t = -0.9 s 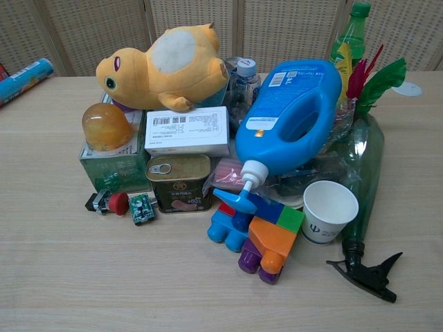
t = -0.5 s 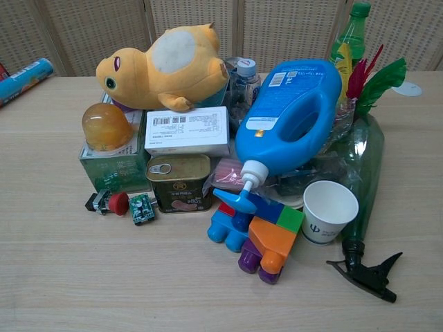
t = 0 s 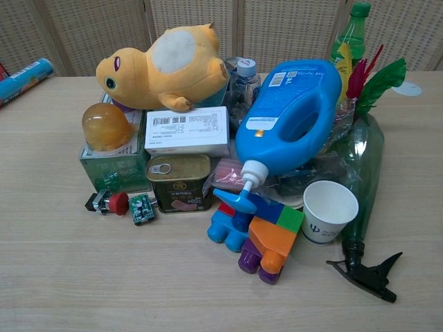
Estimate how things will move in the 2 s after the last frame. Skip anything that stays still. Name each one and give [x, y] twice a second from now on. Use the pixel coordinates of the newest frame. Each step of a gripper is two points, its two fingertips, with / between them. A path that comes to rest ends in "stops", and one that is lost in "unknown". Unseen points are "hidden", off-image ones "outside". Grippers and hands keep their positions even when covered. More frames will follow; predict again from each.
robot gripper: outside [98, 92]/[129, 26] [141, 107]/[170, 37] [139, 84]/[147, 48] outside

